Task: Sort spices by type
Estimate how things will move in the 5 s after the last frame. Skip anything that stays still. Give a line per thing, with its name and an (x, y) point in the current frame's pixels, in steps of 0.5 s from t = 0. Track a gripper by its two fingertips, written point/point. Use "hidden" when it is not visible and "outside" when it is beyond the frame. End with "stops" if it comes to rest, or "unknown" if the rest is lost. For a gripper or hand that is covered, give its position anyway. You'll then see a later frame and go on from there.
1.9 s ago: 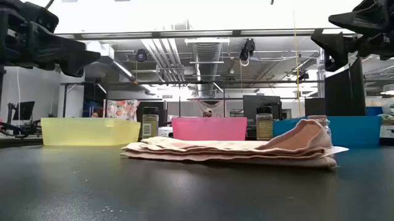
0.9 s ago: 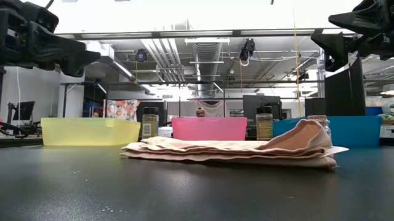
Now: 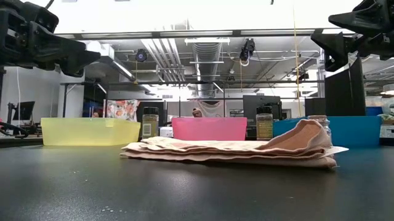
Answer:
left gripper: (100, 55)/(98, 54) (100, 55)/(98, 53) (91, 3)/(69, 0) (90, 1)/(69, 0) (99, 22)/(91, 4) (102, 32)/(99, 20) (109, 28)/(107, 18) (127, 31)/(127, 28) (129, 29)/(130, 24) stops
right gripper: (311, 37)/(329, 18) (311, 37)/(329, 18) (311, 32)/(329, 13) (312, 24)/(331, 7) (312, 24)/(331, 7) (302, 44)/(307, 31) (286, 49)/(286, 39) (266, 57)/(273, 60) (257, 88)/(270, 90) (257, 108)/(270, 107) (258, 116)/(271, 114)

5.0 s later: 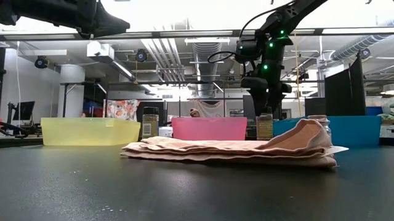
black-lidded jar of tan spice: (264, 124) (263, 121) (257, 107) (237, 83) (223, 91) (221, 105) (219, 118) (219, 122) (219, 125) stops
left gripper: (126, 31)/(129, 25) (126, 31)/(129, 26) (126, 29)/(129, 24) (125, 22)/(129, 16) (125, 20)/(127, 14) (123, 22)/(126, 16) (121, 23)/(125, 18) (121, 24)/(125, 19) stops
right gripper: (258, 116)/(271, 114) (257, 113)/(269, 110) (253, 100)/(264, 96) (235, 77)/(245, 74) (220, 84)/(231, 82) (218, 97)/(228, 95) (216, 111)/(225, 107) (217, 114)/(226, 110) (217, 117)/(227, 114) stops

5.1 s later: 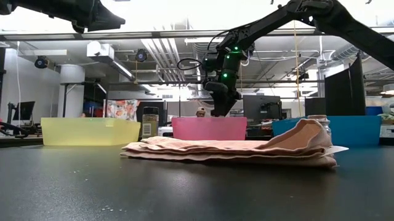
left gripper: (121, 27)/(125, 21) (121, 27)/(125, 21) (129, 25)/(131, 17) (136, 24)/(138, 13) outside outside outside outside outside outside outside
right gripper: (216, 117)/(225, 115) (217, 113)/(223, 112) (225, 86)/(229, 81) (233, 58)/(234, 49) (236, 56)/(236, 46) (237, 61)/(238, 50) (237, 63)/(238, 53) (234, 53)/(235, 46) (235, 43)/(236, 33) stops

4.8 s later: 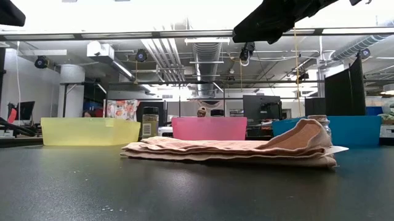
green-labelled spice bottle: hidden hidden hidden hidden hidden hidden (36, 56) (78, 54) (118, 67) (99, 101) (105, 114)
left gripper: outside outside outside outside outside outside (25, 36)/(42, 36) (69, 37)/(82, 37) (111, 56)/(122, 54) (88, 88)/(106, 88) (95, 102)/(113, 103)
right gripper: (233, 41)/(234, 30) (234, 43)/(235, 32) (236, 46)/(236, 35) (237, 49)/(237, 38) (237, 50)/(238, 40) (237, 50)/(238, 40) (237, 50)/(238, 40) (238, 52)/(239, 41) (240, 55)/(240, 44) (241, 58)/(241, 47) (241, 58)/(242, 48)

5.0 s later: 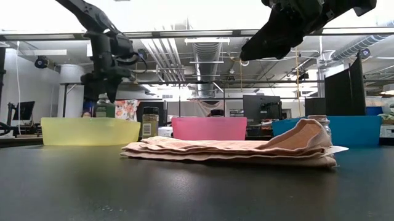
green-labelled spice bottle: (105, 114) (112, 118) (115, 124) (117, 125) (118, 126) stops
left gripper: (95, 102)/(113, 103) (100, 107)/(120, 108) (106, 113)/(122, 114) (109, 111)/(124, 112) (110, 110)/(125, 112) (112, 112)/(126, 114) (113, 115)/(127, 117) (114, 115)/(127, 117) (110, 110)/(119, 111) (107, 105)/(111, 106) (108, 108)/(112, 109)
right gripper: (241, 58)/(242, 48) (241, 59)/(242, 49) (241, 60)/(243, 49) (241, 60)/(243, 49) (241, 60)/(243, 49) (241, 61)/(242, 52) (243, 63)/(241, 55) (243, 64)/(241, 56) (244, 65)/(242, 56) stops

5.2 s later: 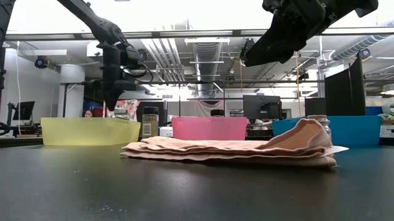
left gripper: (110, 110)/(113, 111) (116, 97)/(119, 97) (125, 77)/(128, 76) (133, 44)/(135, 42) (123, 28)/(125, 24) (121, 30)/(123, 26) (122, 31)/(124, 27) stops
right gripper: (246, 66)/(244, 56) (246, 66)/(244, 56) (246, 66)/(244, 56) (247, 67)/(243, 56) (276, 71)/(270, 58) (308, 79)/(297, 70) (322, 91)/(307, 88) (329, 101)/(312, 101) (329, 107)/(311, 108) (327, 116)/(307, 118) (331, 131)/(307, 131)

